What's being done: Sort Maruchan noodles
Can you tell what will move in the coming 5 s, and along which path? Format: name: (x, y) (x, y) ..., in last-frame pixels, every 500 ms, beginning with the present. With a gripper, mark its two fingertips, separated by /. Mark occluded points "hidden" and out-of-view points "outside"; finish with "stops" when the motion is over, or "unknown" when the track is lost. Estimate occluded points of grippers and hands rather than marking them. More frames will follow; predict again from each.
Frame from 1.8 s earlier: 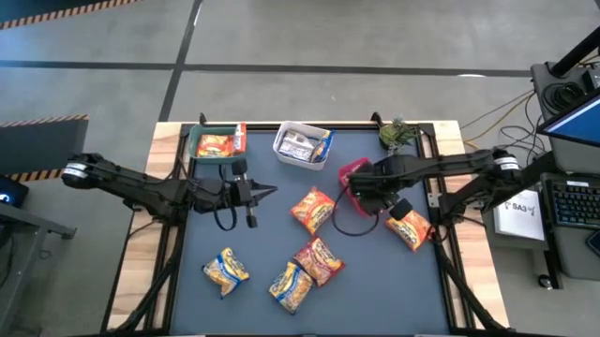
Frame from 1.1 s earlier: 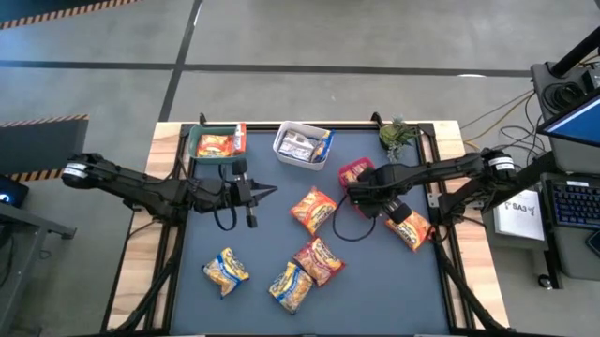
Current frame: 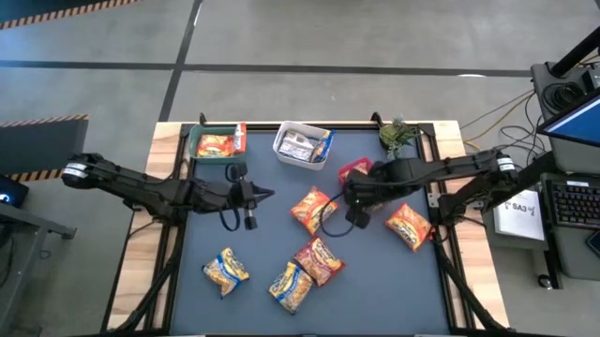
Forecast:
orange Maruchan noodle packet: (313, 210) (313, 210) (313, 210) (314, 210) (315, 210) (314, 210) (307, 208) (298, 205) (289, 202) stops
robot's left gripper: (274, 192)/(274, 192) (276, 202)/(276, 202) (285, 211)/(286, 215) (291, 212)/(293, 221) (295, 209)/(297, 218) (292, 210)/(295, 217) (285, 211)/(285, 212) (261, 206)/(261, 206) (268, 202)/(268, 202) stops
robot's right gripper: (355, 206)/(362, 192) (329, 232)/(333, 218) (316, 235)/(317, 219) (330, 225)/(331, 209) (339, 223)/(340, 207) (341, 225)/(341, 209) (342, 230)/(340, 213) (342, 229)/(340, 213) (336, 199)/(340, 186) (316, 202)/(321, 189) (299, 201)/(301, 197)

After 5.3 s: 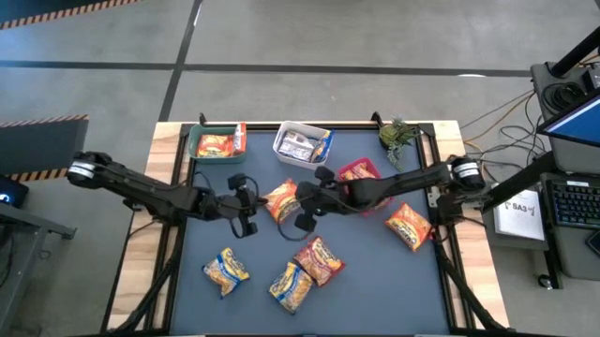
robot's right gripper: (298, 195)/(298, 195) (299, 191)/(299, 191) (295, 212)/(295, 212) (290, 206)/(290, 206) (296, 208)/(296, 208) stops

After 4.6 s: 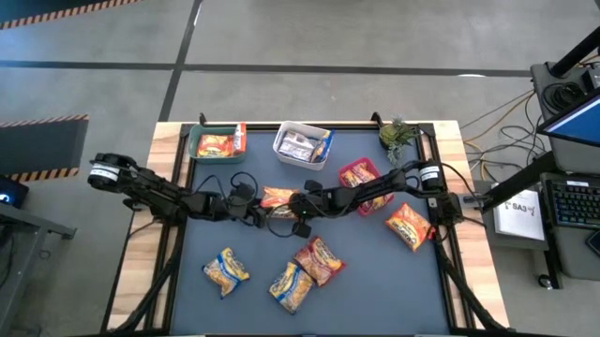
robot's left gripper: (264, 202)/(272, 209) (265, 202)/(273, 208) (268, 200)/(275, 206) (268, 202)/(273, 206) (268, 201)/(272, 204) (261, 197)/(261, 197) (257, 201)/(257, 201) (260, 201)/(263, 204) (259, 195)/(268, 200) (267, 196)/(276, 200) (271, 196)/(280, 200)
robot's right gripper: (297, 211)/(297, 211) (297, 212)/(297, 212) (296, 212)/(296, 212) (294, 211)/(295, 208) (294, 202)/(296, 198) (294, 200)/(295, 197) (292, 204)/(292, 204) stops

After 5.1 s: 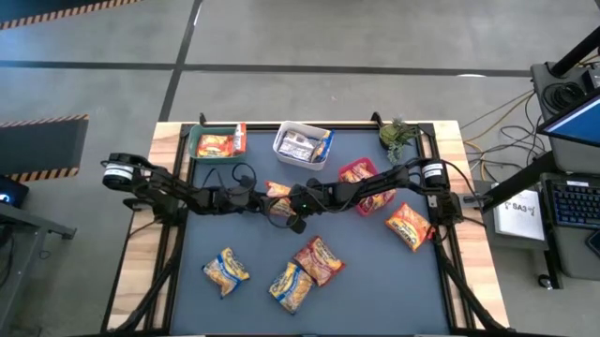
orange Maruchan noodle packet: (282, 199) (283, 199) (277, 191) (262, 172) (238, 152) (212, 133) (220, 134) (227, 137) stops
robot's left gripper: (272, 196)/(279, 200) (275, 197)/(279, 198) (275, 192)/(278, 194) (259, 171)/(262, 174) (215, 138)/(222, 142) (205, 128)/(212, 131) (216, 128)/(222, 131) (224, 132)/(231, 135) (227, 131)/(235, 135) (227, 132)/(241, 139) (230, 124)/(244, 133)
robot's right gripper: (294, 208)/(294, 208) (293, 206)/(293, 205) (296, 199)/(296, 198) (306, 195)/(307, 193) (318, 190)/(319, 188) stops

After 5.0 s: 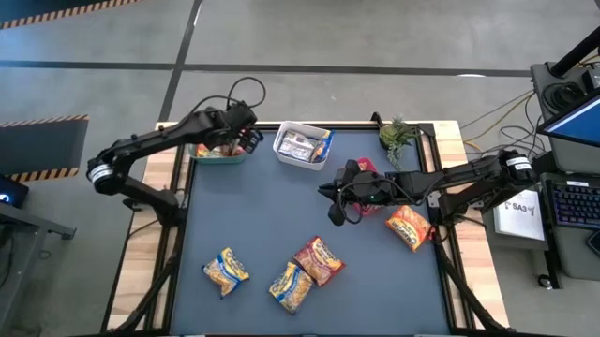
dark red Maruchan noodle packet: (320, 260) (320, 260) (320, 260) (320, 260) (319, 261) (317, 260) (316, 259) (312, 252) (305, 230) (301, 216) (302, 216)
robot's left gripper: (230, 124)/(244, 133) (258, 161)/(266, 177) (259, 195)/(263, 213) (247, 182)/(253, 200) (254, 201)/(258, 220) (257, 203)/(262, 222) (256, 200)/(262, 219) (260, 202)/(266, 221) (263, 203)/(269, 222) (271, 213)/(274, 225) (289, 221)/(289, 222)
robot's right gripper: (318, 190)/(319, 189) (319, 193)/(320, 191) (307, 206)/(307, 204) (293, 248)/(294, 246) (322, 265)/(323, 263) (330, 264)/(330, 262) (315, 242)/(316, 240) (318, 264)/(318, 262) (306, 227)/(306, 226) (310, 227)/(311, 226) (328, 235)/(329, 233)

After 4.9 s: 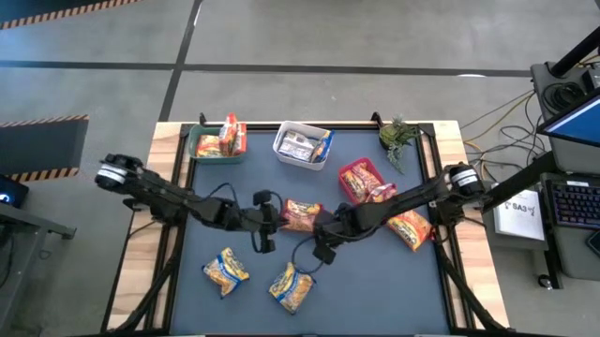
dark red Maruchan noodle packet: (302, 216) (301, 216) (301, 215) (300, 215) (299, 215) (298, 214) (297, 213) (297, 213) (298, 213) (304, 205) (317, 188)
robot's left gripper: (288, 222)/(288, 223) (292, 221)/(292, 221) (287, 221)/(287, 221) (286, 221)/(287, 221) (287, 221)/(287, 221) (287, 221)/(287, 222) (288, 220)/(288, 221) (284, 212)/(285, 219) (269, 196)/(271, 204) (262, 180)/(266, 188) (259, 176)/(263, 183)
robot's right gripper: (323, 236)/(324, 234) (324, 231)/(326, 229) (316, 233)/(325, 226) (310, 222)/(324, 214) (299, 219)/(311, 212) (299, 216)/(307, 211) (299, 216)/(306, 212) (299, 216)/(304, 213) (300, 214)/(305, 210) (299, 212)/(302, 210) (313, 194)/(316, 191)

